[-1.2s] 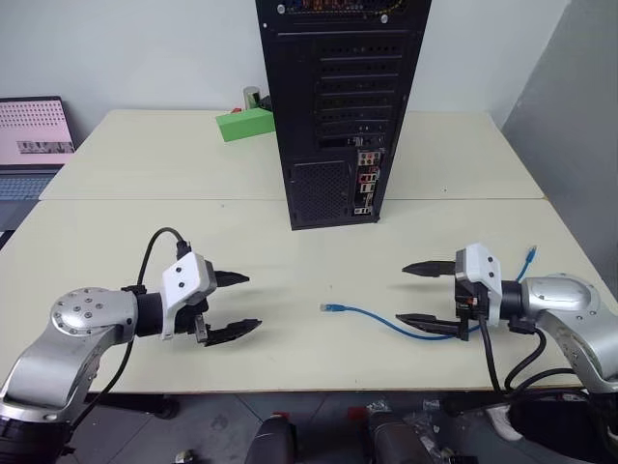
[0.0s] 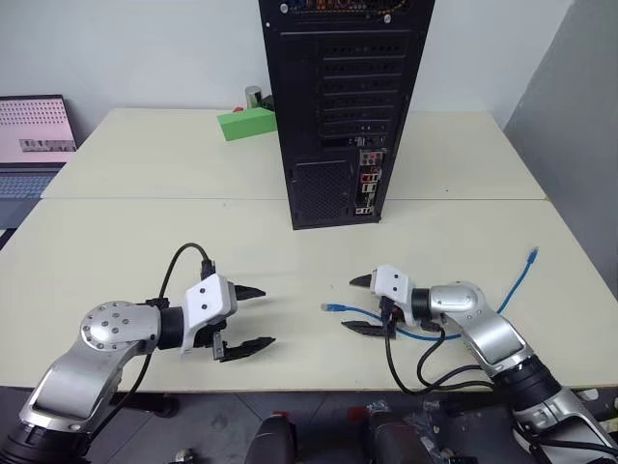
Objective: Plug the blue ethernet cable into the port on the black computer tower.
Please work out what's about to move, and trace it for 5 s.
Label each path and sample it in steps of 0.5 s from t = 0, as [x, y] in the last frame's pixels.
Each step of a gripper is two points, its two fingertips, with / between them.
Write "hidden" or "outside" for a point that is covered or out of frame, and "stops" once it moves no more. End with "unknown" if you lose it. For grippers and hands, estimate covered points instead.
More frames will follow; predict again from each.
blue ethernet cable: [440, 327] [440, 327] [438, 326] [436, 326] [436, 327] [436, 325] [438, 323] [438, 322] [441, 320] [445, 318] [437, 295]
left gripper: [266, 294]/[275, 339] [276, 294]/[283, 339] [291, 291]/[296, 335] [308, 290]/[312, 325] [317, 300]/[318, 314] [323, 297]/[322, 306] [329, 289]/[326, 300] [334, 283]/[328, 296] [325, 272]/[324, 292] [312, 259]/[318, 288] [295, 220]/[320, 251]
right gripper: [349, 282]/[341, 323] [343, 295]/[339, 317] [335, 303]/[334, 310] [329, 300]/[328, 308] [329, 301]/[329, 309] [347, 290]/[346, 310] [357, 280]/[354, 310] [338, 287]/[330, 310] [342, 281]/[336, 296] [348, 272]/[344, 281] [359, 216]/[355, 223]

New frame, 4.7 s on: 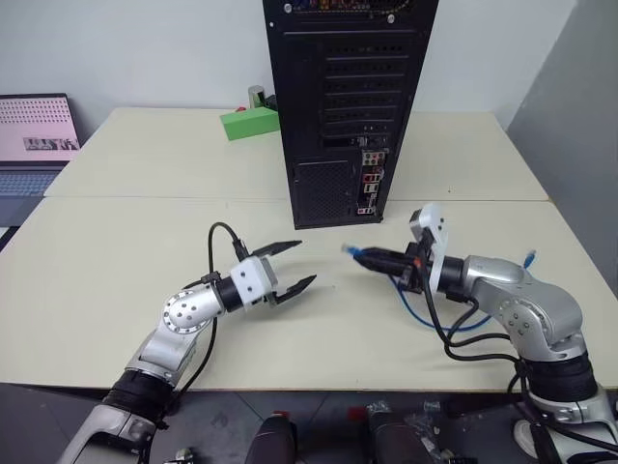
blue ethernet cable: [447, 308] [431, 286] [434, 284] [435, 283] [435, 284] [431, 283] [430, 283] [429, 280] [426, 275] stops
left gripper: [301, 242]/[317, 276] [291, 205]/[322, 234] [294, 196]/[329, 223] [296, 196]/[332, 222] [297, 197]/[333, 223] [298, 197]/[333, 224] [297, 198]/[333, 224] [290, 195]/[326, 223] [285, 189]/[318, 221] stops
right gripper: [357, 250]/[352, 257] [360, 193]/[356, 200] [369, 184]/[364, 191] [372, 183]/[367, 189] [373, 184]/[369, 191] [370, 183]/[365, 190] [369, 181]/[365, 188] [368, 178]/[363, 185] stops

